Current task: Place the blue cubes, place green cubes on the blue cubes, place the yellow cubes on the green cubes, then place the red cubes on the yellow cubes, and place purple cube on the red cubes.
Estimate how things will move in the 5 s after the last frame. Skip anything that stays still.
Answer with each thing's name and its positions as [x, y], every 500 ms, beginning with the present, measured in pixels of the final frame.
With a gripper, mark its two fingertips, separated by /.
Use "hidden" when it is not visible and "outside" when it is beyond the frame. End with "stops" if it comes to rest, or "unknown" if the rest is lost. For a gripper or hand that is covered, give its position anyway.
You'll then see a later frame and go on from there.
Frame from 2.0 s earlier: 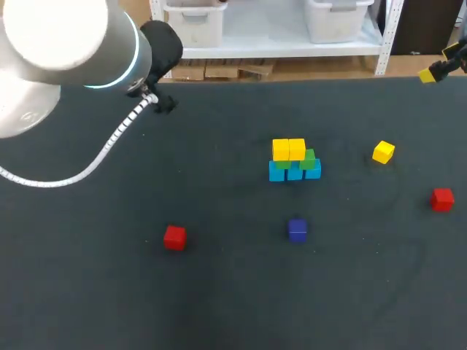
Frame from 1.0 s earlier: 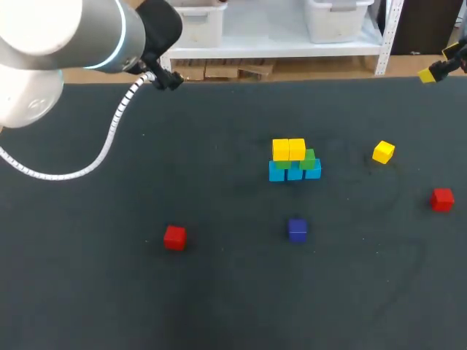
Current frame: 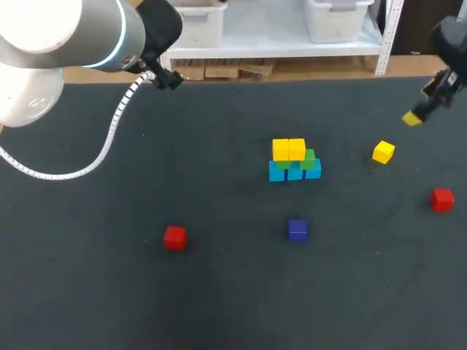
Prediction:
yellow cube: [383, 152] [383, 152] [383, 151] [382, 149] [381, 147] [368, 148] [346, 152] [329, 153] [319, 147] [315, 145] [312, 144]
robot's right gripper: [409, 121]/[426, 95] [389, 151]/[402, 127] [381, 162]/[393, 141] [383, 163]/[391, 148] [387, 156]/[389, 148] [381, 144]/[379, 135] [352, 156]/[347, 145] [336, 156]/[332, 146] [326, 150]/[322, 140] [321, 146]/[318, 138] [317, 145]/[314, 137]

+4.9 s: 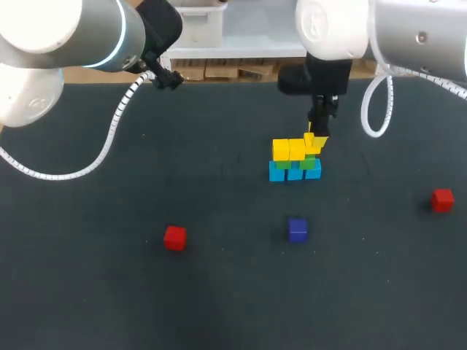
robot's right gripper: [318, 145]/[315, 137] [318, 145]/[315, 137] [318, 148]/[315, 140] [318, 149]/[316, 141] [318, 154]/[313, 136] [331, 137]/[326, 113] [353, 150]/[345, 123] [347, 165]/[337, 138] [338, 161]/[330, 142] [339, 168]/[329, 147] [337, 169]/[326, 146]

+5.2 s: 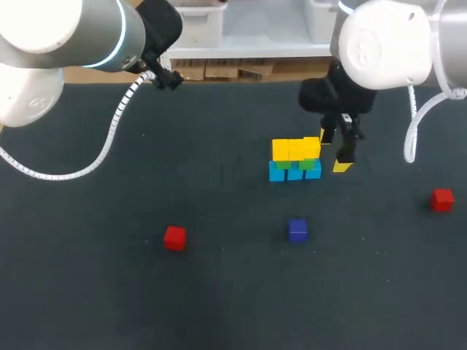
red cube: [442, 200] [442, 200] [442, 200] [442, 200] [442, 200] [442, 200] [442, 200] [442, 196] [436, 168] [402, 123] [362, 127]
robot's right gripper: [338, 170]/[326, 144] [344, 161]/[334, 132] [372, 169]/[361, 138] [404, 162]/[405, 132] [436, 168]/[429, 138] [455, 204]/[443, 171] [450, 219]/[439, 185] [445, 206]/[441, 190] [439, 166]/[438, 155] [402, 118]/[400, 107] [359, 124]/[355, 112]

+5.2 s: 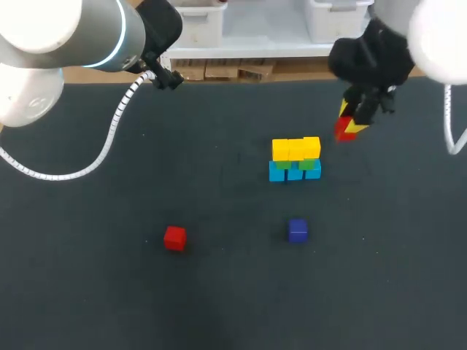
red cube: [346, 129] [323, 142] [313, 137] [308, 136] [306, 137] stops
robot's right gripper: [350, 130]/[345, 118] [327, 142]/[324, 131] [315, 138]/[311, 127] [310, 136]/[307, 126] [310, 139]/[307, 129] [306, 138]/[303, 129] [305, 137]/[302, 128] [306, 139]/[302, 127] [306, 137]/[303, 124] [307, 139]/[304, 129] [308, 137]/[305, 128]

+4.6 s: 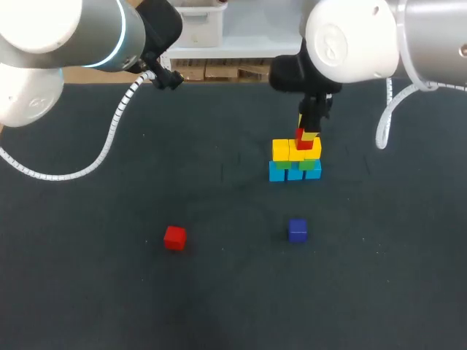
robot's left gripper: [146, 40]/[175, 77] [146, 40]/[175, 77] [146, 40]/[175, 77] [146, 40]/[175, 77] [146, 40]/[175, 77] [146, 40]/[175, 77] [146, 40]/[175, 77] [146, 40]/[175, 77] [146, 40]/[175, 77] [169, 63]/[185, 106] [181, 119]/[184, 165]
robot's right gripper: [307, 138]/[305, 129] [307, 137]/[305, 128] [308, 140]/[302, 113] [335, 104]/[335, 72] [374, 80]/[387, 53] [399, 77]/[419, 51] [412, 77]/[435, 53] stops

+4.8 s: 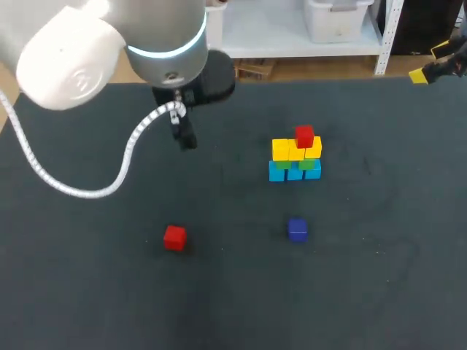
red cube: [175, 238] [175, 238] [175, 238] [175, 238] [175, 238] [175, 238] [175, 239] [176, 239] [172, 243] [168, 248] [173, 230]
robot's left gripper: [179, 96]/[187, 141] [181, 163]/[174, 210] [185, 196]/[175, 241] [189, 192]/[180, 238] [188, 193]/[179, 238] [188, 217]/[177, 255] [183, 226]/[172, 260] [184, 232]/[179, 269] [175, 235]/[169, 276] [168, 234]/[162, 272] [169, 243]/[167, 257]

